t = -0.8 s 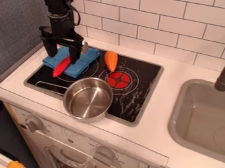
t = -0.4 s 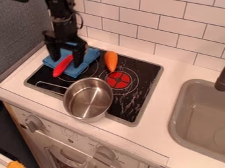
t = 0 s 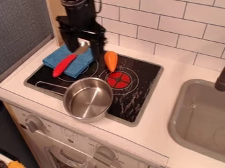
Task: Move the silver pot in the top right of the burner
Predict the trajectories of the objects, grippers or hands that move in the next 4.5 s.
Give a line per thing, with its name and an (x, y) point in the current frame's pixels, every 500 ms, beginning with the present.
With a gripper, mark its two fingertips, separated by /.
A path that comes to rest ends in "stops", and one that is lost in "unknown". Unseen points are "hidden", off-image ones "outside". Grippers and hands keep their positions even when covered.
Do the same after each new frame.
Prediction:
silver pot: (87, 99) (86, 98) (83, 100) (81, 99) (79, 97) (118, 77) (150, 67) (163, 71) (153, 68) (143, 66)
black robot gripper: (73, 51)/(97, 59) (82, 97)/(104, 110) (84, 112)/(104, 125) (88, 113)/(100, 123) (90, 111)/(96, 119) (129, 91)/(134, 99) (160, 81)/(165, 89) (171, 85)/(175, 93) (161, 80)/(163, 89) (150, 78)/(153, 87)

